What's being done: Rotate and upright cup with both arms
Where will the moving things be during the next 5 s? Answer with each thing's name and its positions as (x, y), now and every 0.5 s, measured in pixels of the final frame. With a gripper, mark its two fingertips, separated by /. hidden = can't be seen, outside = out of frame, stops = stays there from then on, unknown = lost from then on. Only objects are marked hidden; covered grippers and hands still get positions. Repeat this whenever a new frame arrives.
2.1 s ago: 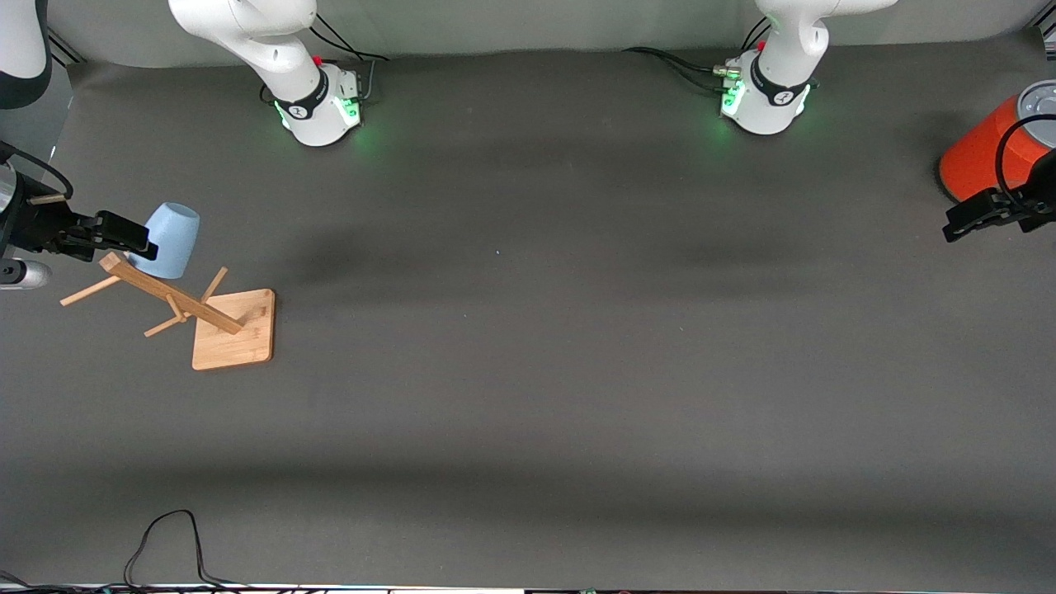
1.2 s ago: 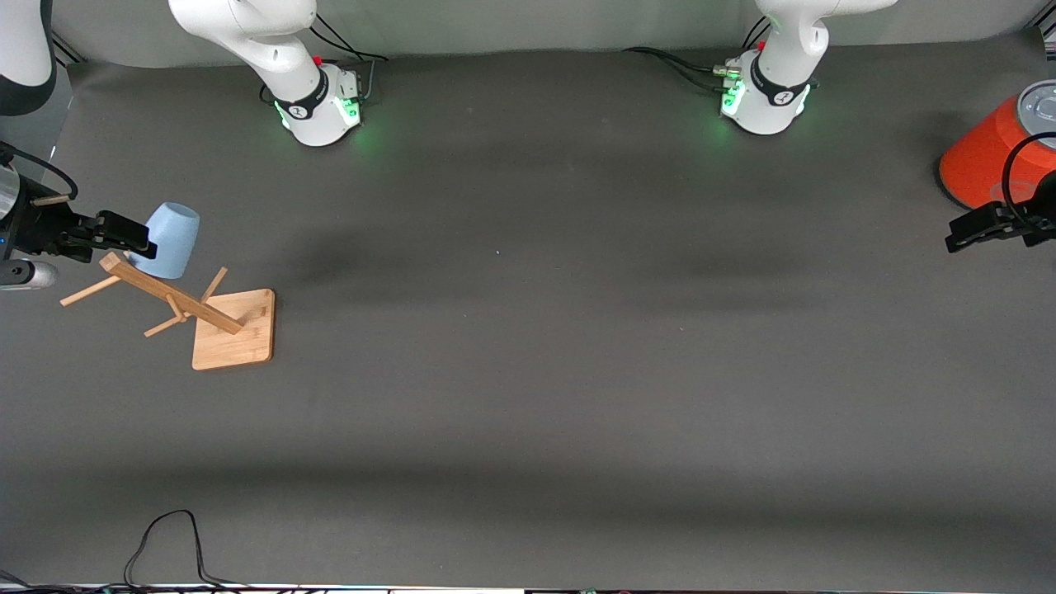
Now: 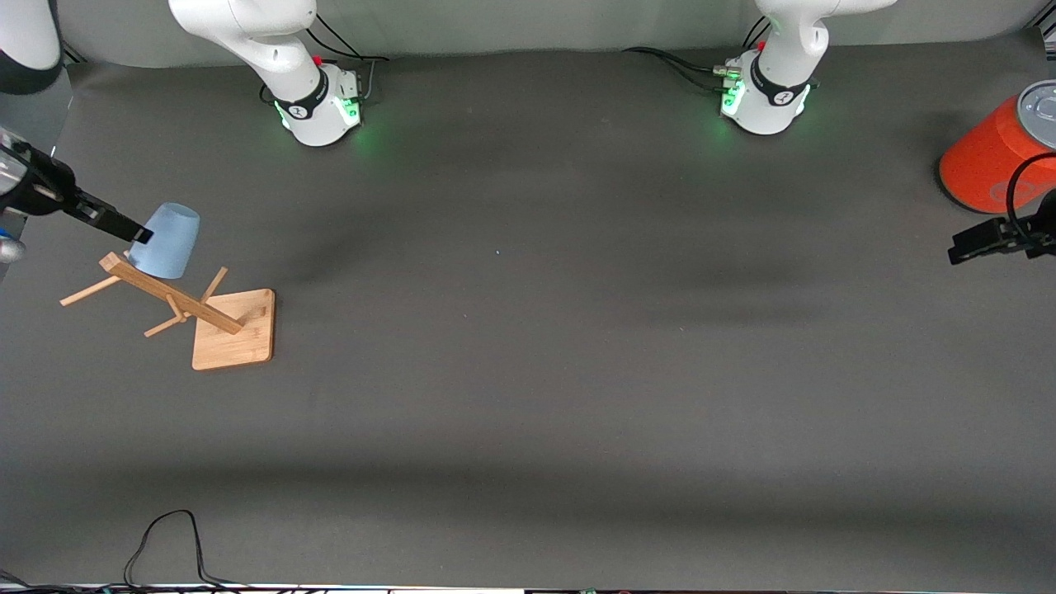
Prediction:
light blue cup: (167, 239) (167, 240) (169, 241) (167, 235) (176, 208) (262, 177) (360, 195) (455, 237) (549, 278) (584, 294) (587, 296)
robot's left gripper: (953, 257)/(1024, 251) (948, 277)/(1017, 272) (943, 271)/(1009, 265) (939, 273)/(1005, 267) (935, 275)/(1000, 270) (930, 278)/(995, 272) (928, 279)/(993, 273) (928, 280)/(992, 275) (915, 283)/(980, 280) (884, 301)/(949, 297) (873, 312)/(937, 308)
robot's right gripper: (105, 212)/(147, 237) (144, 238)/(182, 261) (155, 243)/(189, 264) (155, 243)/(186, 263) (160, 208)/(192, 231) (236, 171)/(266, 198) (375, 190)/(402, 221) (520, 238)/(539, 273) (566, 272)/(576, 306) (570, 280)/(577, 313) (569, 280)/(576, 319)

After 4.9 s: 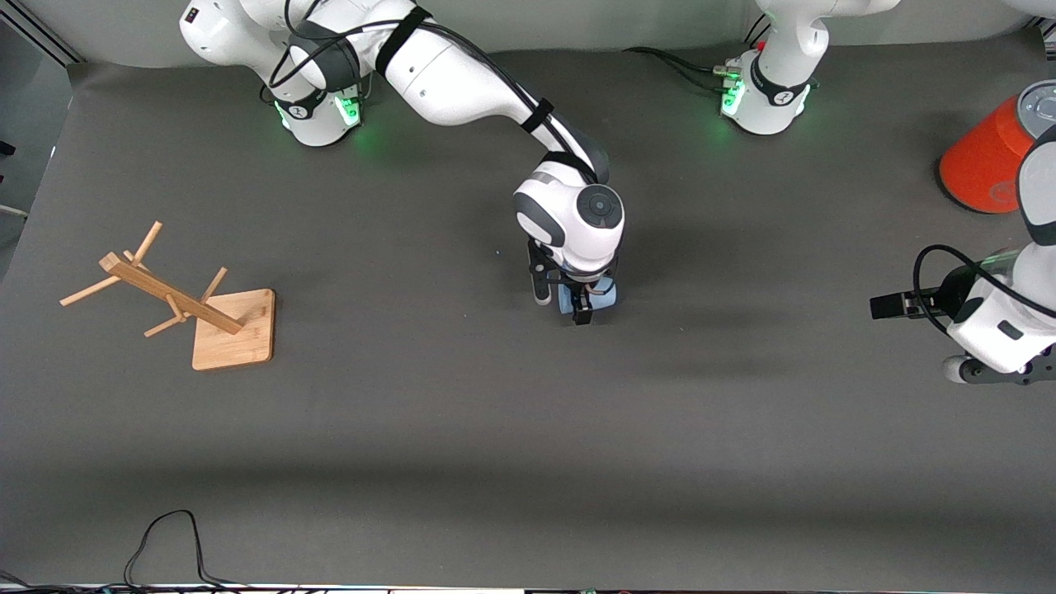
robot's left gripper: (875, 311)/(940, 306) (854, 322)/(917, 315) (845, 324)/(908, 318) (842, 325)/(905, 319) (779, 326)/(841, 325) (690, 341)/(750, 339) (604, 343)/(659, 344) (565, 332)/(618, 337) (534, 318)/(581, 326) (538, 311)/(576, 320) (563, 301)/(590, 315)
robot's right gripper: (569, 280)/(576, 318) (574, 280)/(581, 319) (562, 243)/(568, 288) (447, 224)/(470, 275) (281, 234)/(324, 280) (143, 255)/(193, 284) (93, 269)/(147, 281) (89, 269)/(147, 272) stops

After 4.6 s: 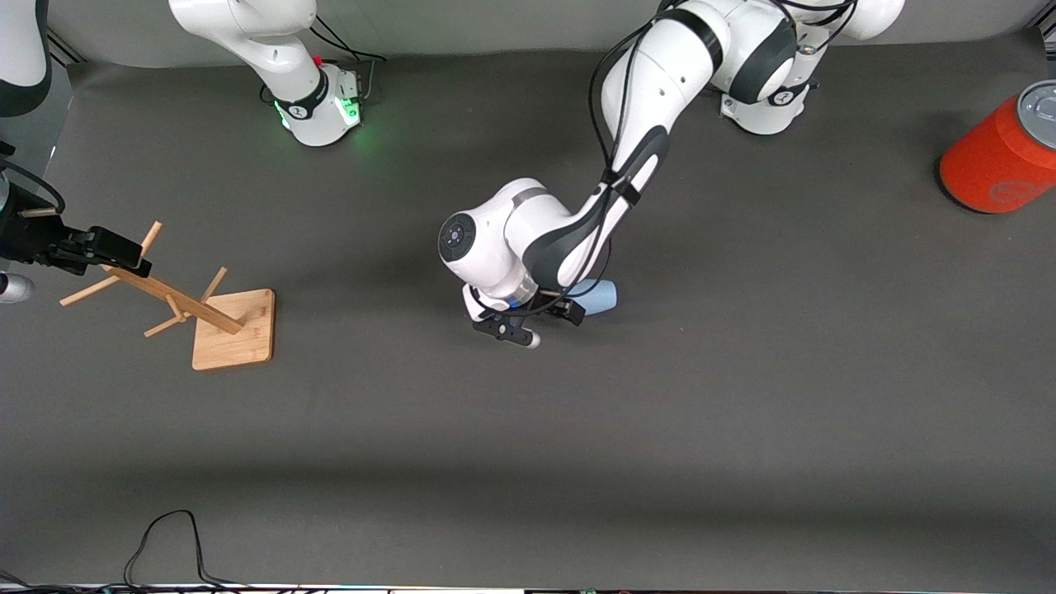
light blue cup: (587, 299) (587, 297) (586, 296) hidden hidden (717, 277) (645, 308) (596, 322) stops
robot's left gripper: (541, 310)/(577, 320) (569, 301)/(590, 312) (586, 305)/(591, 308) (622, 336)/(624, 337) (720, 334)/(725, 335) (752, 269)/(757, 269) (657, 319)/(661, 319) (609, 325)/(612, 325) (605, 325)/(610, 325) (594, 322)/(636, 320) (703, 318)/(766, 307)

